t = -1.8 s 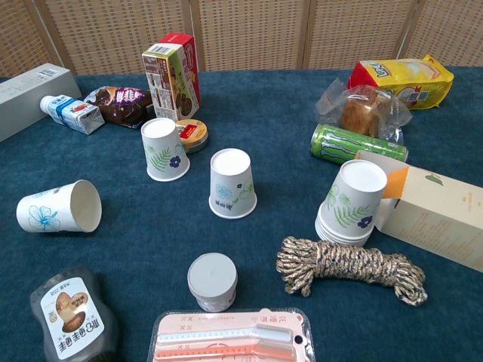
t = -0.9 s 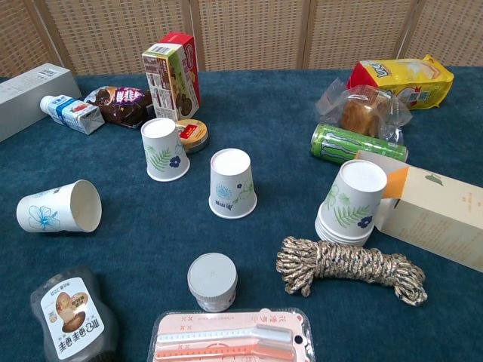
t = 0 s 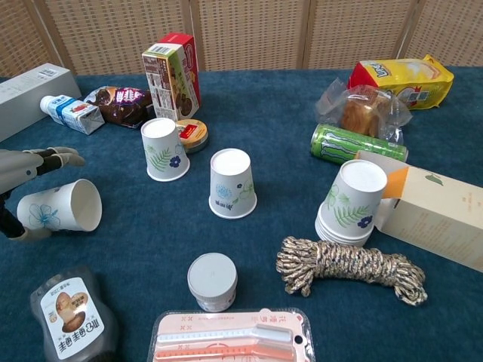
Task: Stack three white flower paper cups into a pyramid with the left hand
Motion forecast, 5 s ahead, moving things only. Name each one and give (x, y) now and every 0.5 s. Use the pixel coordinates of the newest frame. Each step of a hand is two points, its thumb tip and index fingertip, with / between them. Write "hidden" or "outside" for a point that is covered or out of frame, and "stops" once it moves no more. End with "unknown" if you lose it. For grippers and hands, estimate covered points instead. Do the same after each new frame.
white flower paper cup: (61, 207) (61, 202) (44, 196) (15, 178) (8, 176) (16, 184) (33, 182) (66, 178) (72, 178) (66, 181) (67, 182)
left robot hand: (48, 233)/(83, 162) (52, 227)/(82, 166) (33, 217)/(68, 164) outside outside (3, 184)/(39, 159) (17, 183)/(55, 158) (42, 179)/(88, 141) (40, 181)/(96, 127) (42, 188)/(84, 144) (50, 191)/(79, 156)

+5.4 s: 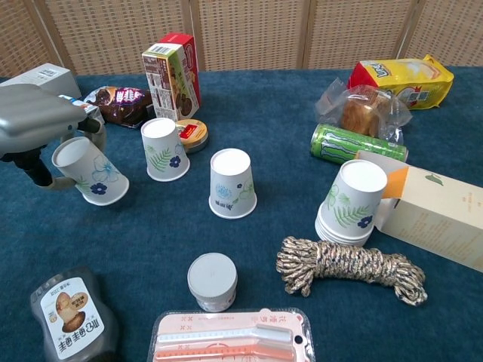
white flower paper cup: (91, 172) (146, 179) (158, 182) (168, 184) (172, 185) stops
white flower paper cup: (165, 150) (165, 150) (165, 150) (165, 150) (165, 150) (165, 150) (165, 150) (165, 150) (164, 150) (159, 145) (147, 116)
left robot hand: (74, 182)/(101, 147) (128, 190)/(155, 152) (143, 193)/(168, 155) (143, 193)/(175, 149) (126, 175)/(165, 125) (114, 150)/(150, 98) (132, 151)/(165, 101) (147, 153)/(178, 103) (154, 154)/(180, 113) (152, 149)/(169, 117) (141, 119)/(156, 85)

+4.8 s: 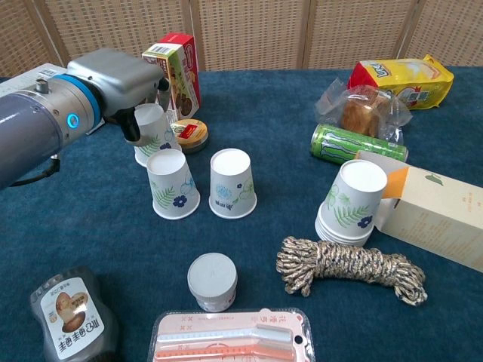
white flower paper cup: (154, 136) (137, 86) (155, 75) (168, 110) (182, 122) (194, 126) (197, 132) (200, 135) stops
left robot hand: (149, 140)/(164, 108) (128, 88)/(144, 50) (143, 78)/(162, 40) (151, 113)/(179, 76) (165, 125)/(194, 90) (180, 129)/(206, 95) (185, 136)/(212, 101) (191, 139)/(217, 104) (194, 142)/(221, 107) (186, 141)/(224, 96) (147, 120)/(195, 57)

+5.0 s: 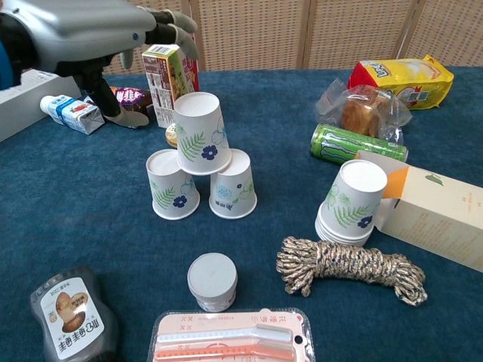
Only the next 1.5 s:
left robot hand: (147, 120)/(195, 57) (49, 83)/(35, 20) outside outside

